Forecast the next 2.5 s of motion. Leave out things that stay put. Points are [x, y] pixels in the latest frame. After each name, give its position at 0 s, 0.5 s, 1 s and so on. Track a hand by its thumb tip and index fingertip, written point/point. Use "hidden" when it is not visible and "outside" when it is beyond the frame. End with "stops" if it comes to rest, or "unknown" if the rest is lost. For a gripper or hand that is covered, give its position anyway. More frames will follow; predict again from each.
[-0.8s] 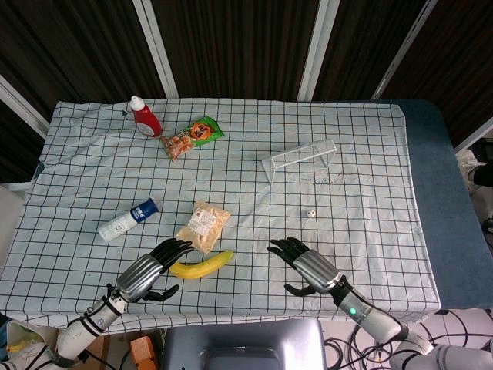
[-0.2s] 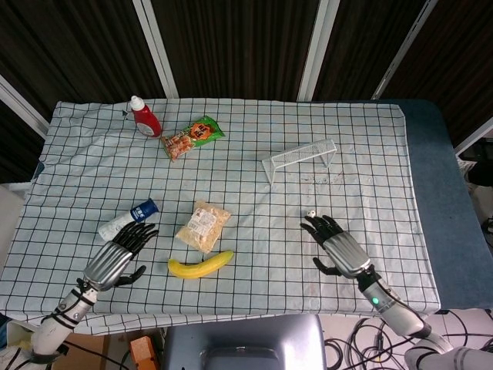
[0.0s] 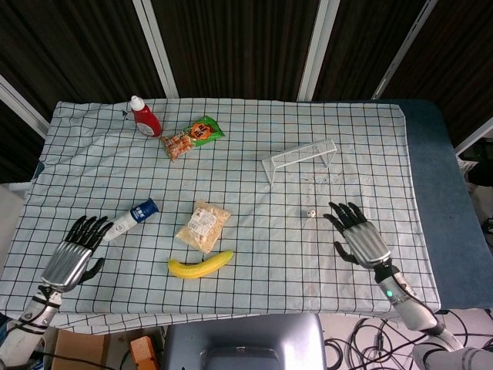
small toy soccer ball: [311, 214] [311, 214] [311, 214] [304, 202] [285, 172] [281, 162]
left robot hand: [103, 259]/[113, 224] [86, 265]/[93, 229] [79, 267]/[84, 231] [78, 267]/[84, 230] [78, 269]/[83, 233] [70, 272]/[74, 235]
right robot hand: [336, 242]/[324, 215] [333, 226]/[328, 202] [325, 219]/[324, 197] [319, 220]/[313, 195] [319, 212]/[314, 178] [353, 238]/[350, 198]

